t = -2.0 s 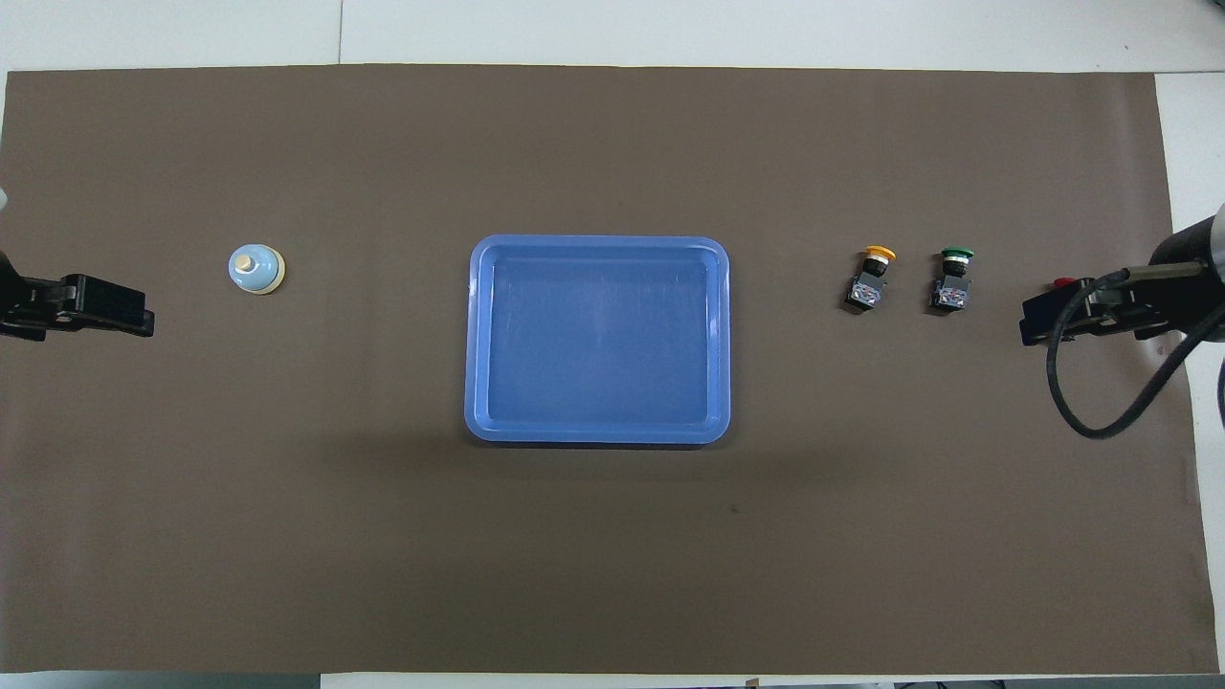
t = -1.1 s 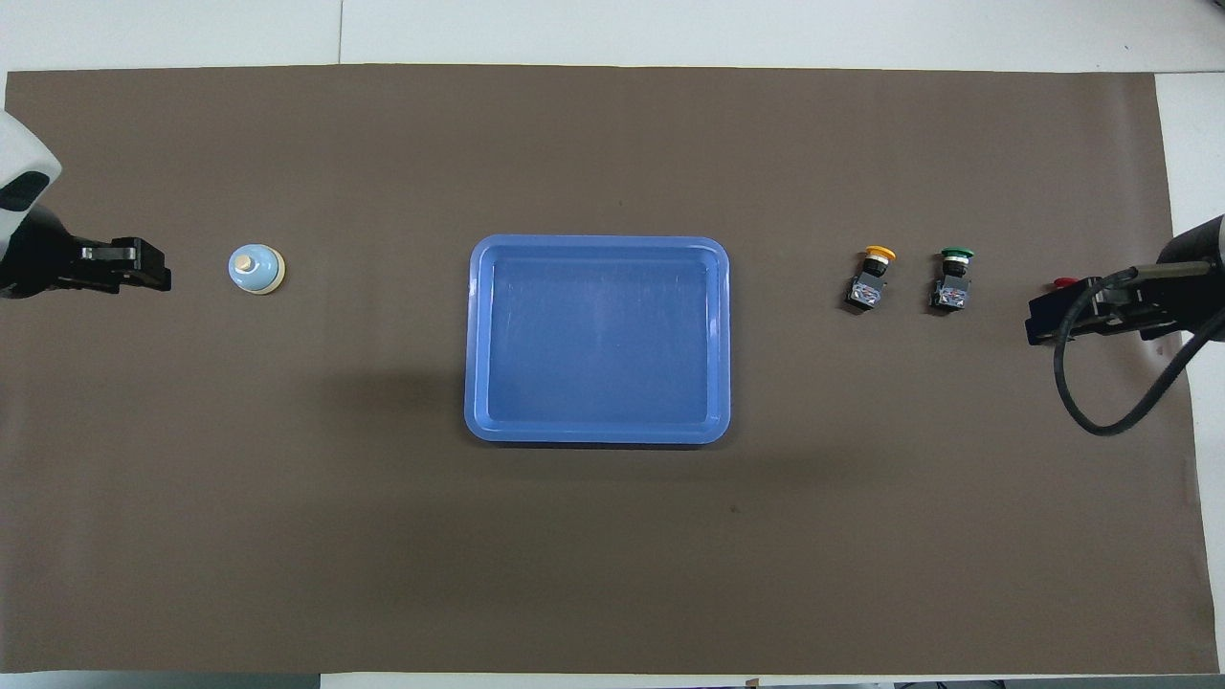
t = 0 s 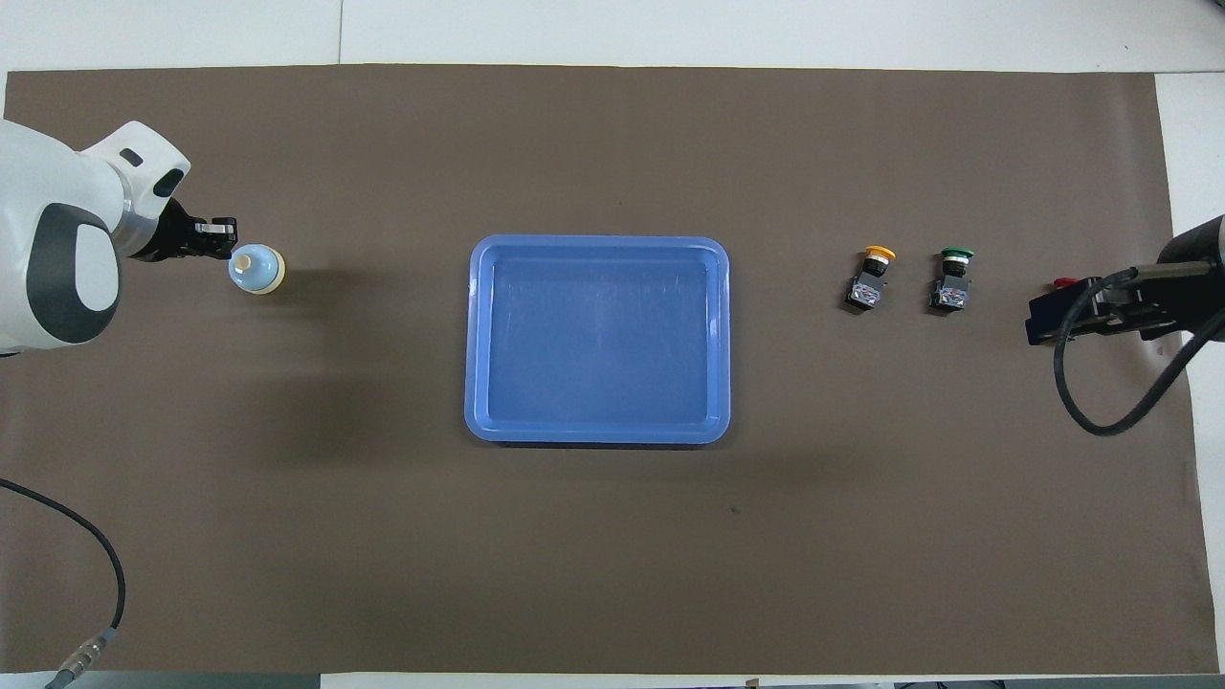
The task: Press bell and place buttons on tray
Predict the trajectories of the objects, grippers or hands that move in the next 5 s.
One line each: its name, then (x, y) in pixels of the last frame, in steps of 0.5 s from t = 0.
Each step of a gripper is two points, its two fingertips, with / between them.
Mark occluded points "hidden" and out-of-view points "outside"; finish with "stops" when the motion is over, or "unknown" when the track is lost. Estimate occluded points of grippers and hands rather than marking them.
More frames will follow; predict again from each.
robot's left gripper: (222, 248)/(222, 248) (227, 249)/(227, 250) (183, 244)/(132, 250) (119, 292)/(18, 303) (115, 316)/(11, 326) (124, 326)/(22, 336) (139, 328)/(38, 336) (127, 328)/(26, 338) stops
robot's right gripper: (1144, 326)/(1038, 331) (1144, 326)/(1038, 331) (1144, 326)/(1038, 331) (1144, 326)/(1038, 331) (1145, 326)/(1038, 331) (1154, 326)/(1048, 330) (1114, 325)/(1014, 321) (1024, 313)/(937, 304) (952, 302)/(879, 292) (920, 293)/(852, 284) (906, 288)/(841, 277)

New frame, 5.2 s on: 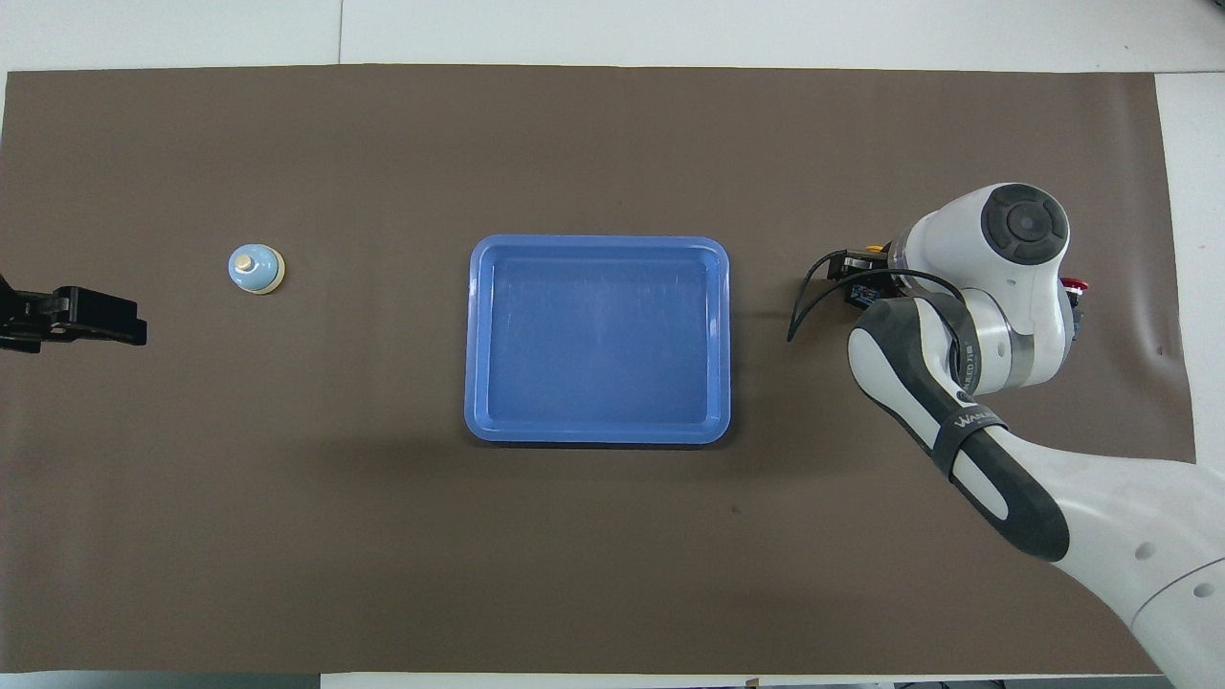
yellow push button: (871, 279) (861, 274) hidden hidden hidden (672, 352) stops
robot's right gripper: (901, 288)/(842, 277) (873, 282)/(843, 277) (828, 266)/(794, 262) (707, 323)/(672, 319) (684, 354)/(653, 350) (688, 358)/(658, 354) (722, 350)/(653, 339) (880, 280)/(804, 257) (1020, 272)/(945, 261) (1008, 285)/(940, 276) (984, 289)/(920, 282)

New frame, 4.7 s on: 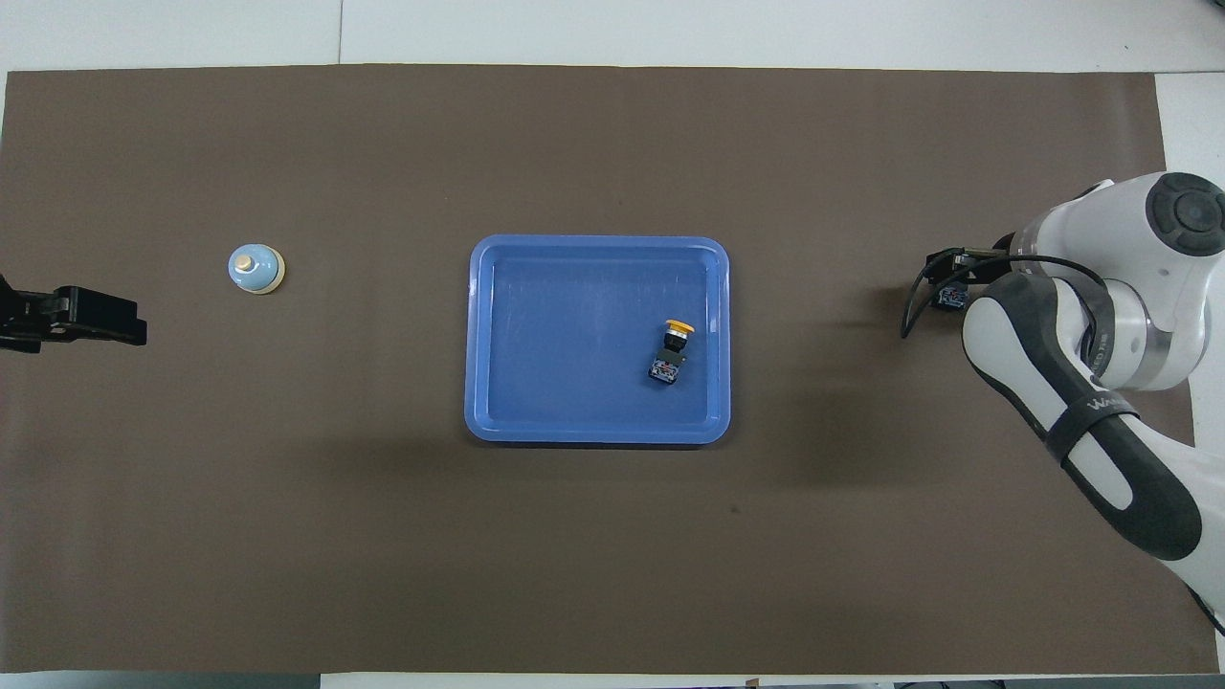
green push button: (951, 279) (951, 279) (944, 274) hidden hidden hidden hidden (590, 352) stops
robot's right gripper: (997, 283)/(930, 275) (975, 290)/(924, 284) (958, 286)/(928, 283) (853, 258)/(818, 255) (690, 303)/(657, 297) (613, 340)/(582, 333) (605, 361)/(576, 355) (670, 332)/(605, 304) (923, 247)/(847, 222) (1095, 272)/(1018, 257) (1114, 315)/(1044, 299)

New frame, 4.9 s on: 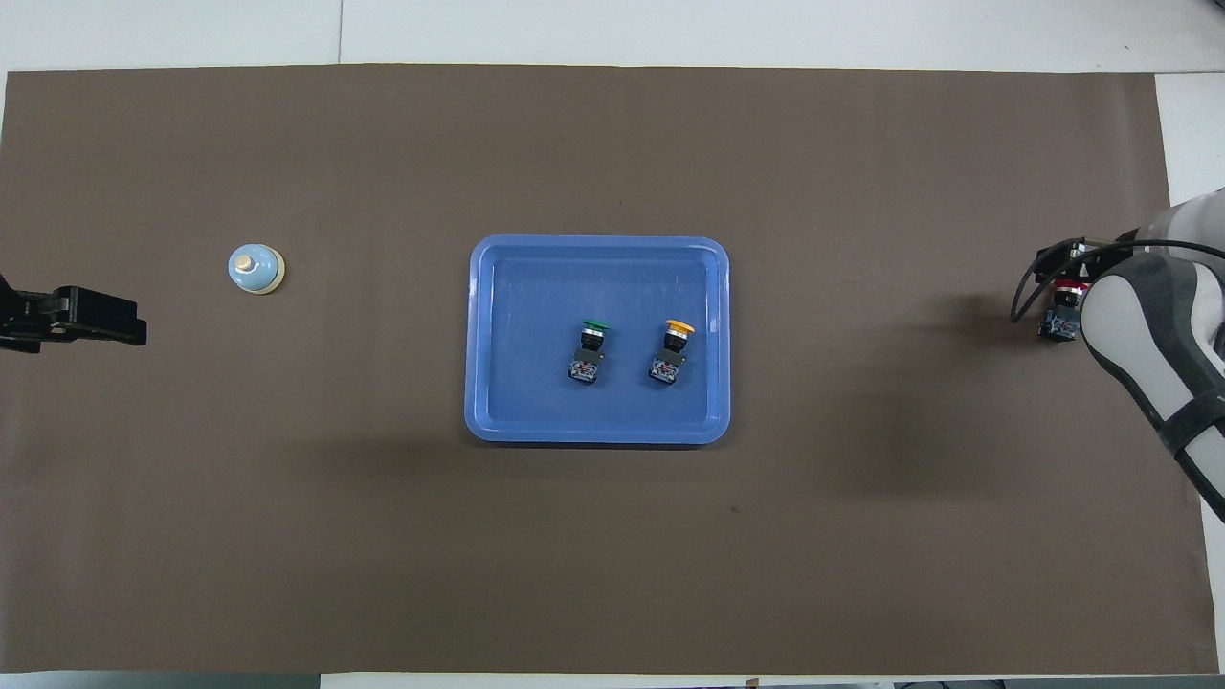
red push button: (1064, 310) (1064, 310) (1064, 310) hidden hidden hidden hidden hidden (521, 369) stops
robot's right gripper: (1116, 314)/(1045, 298) (1089, 326)/(1041, 315) (1065, 318)/(1034, 312) (950, 271)/(916, 265) (705, 316)/(672, 307) (565, 356)/(535, 349) (541, 382)/(512, 377) (541, 384)/(506, 377) (619, 329)/(551, 301) (810, 253)/(730, 232) (1009, 231)/(918, 227)

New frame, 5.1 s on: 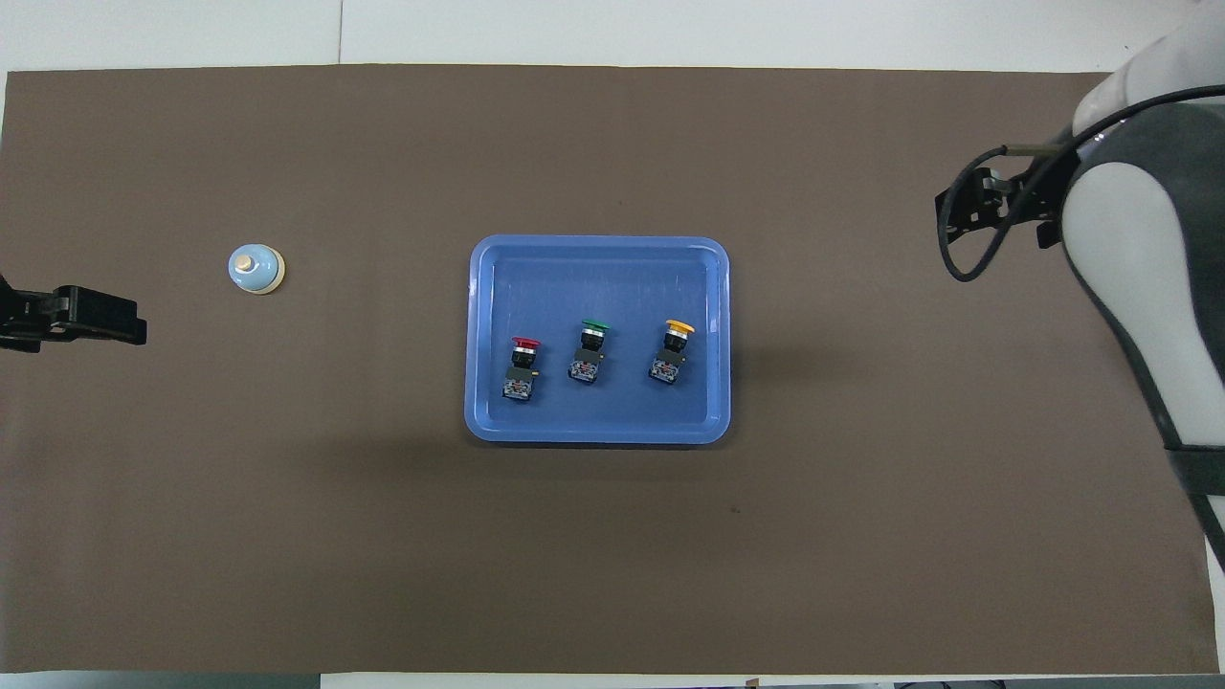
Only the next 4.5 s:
robot's left gripper: (127, 328)/(25, 338) (112, 295)/(68, 300) (167, 247)/(167, 247) (209, 245)/(208, 245) (222, 245)/(221, 246) (228, 251)/(227, 251) (145, 224)/(117, 228) (81, 288)/outside (90, 304)/outside (108, 317)/(3, 331)
robot's right gripper: (1039, 236)/(945, 233) (1169, 305)/(1060, 303) (1161, 308)/(1053, 307) stops

